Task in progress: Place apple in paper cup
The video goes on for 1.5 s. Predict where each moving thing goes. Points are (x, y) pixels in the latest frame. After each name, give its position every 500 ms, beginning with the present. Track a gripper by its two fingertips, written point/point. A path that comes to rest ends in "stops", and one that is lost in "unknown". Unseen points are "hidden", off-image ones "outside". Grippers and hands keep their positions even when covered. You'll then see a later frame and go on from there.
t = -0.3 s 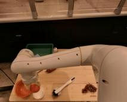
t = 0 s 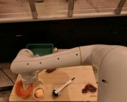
robot gripper: (25, 90)/(43, 84) (22, 90)/(45, 82) (22, 91)/(45, 82) (22, 91)/(44, 83)

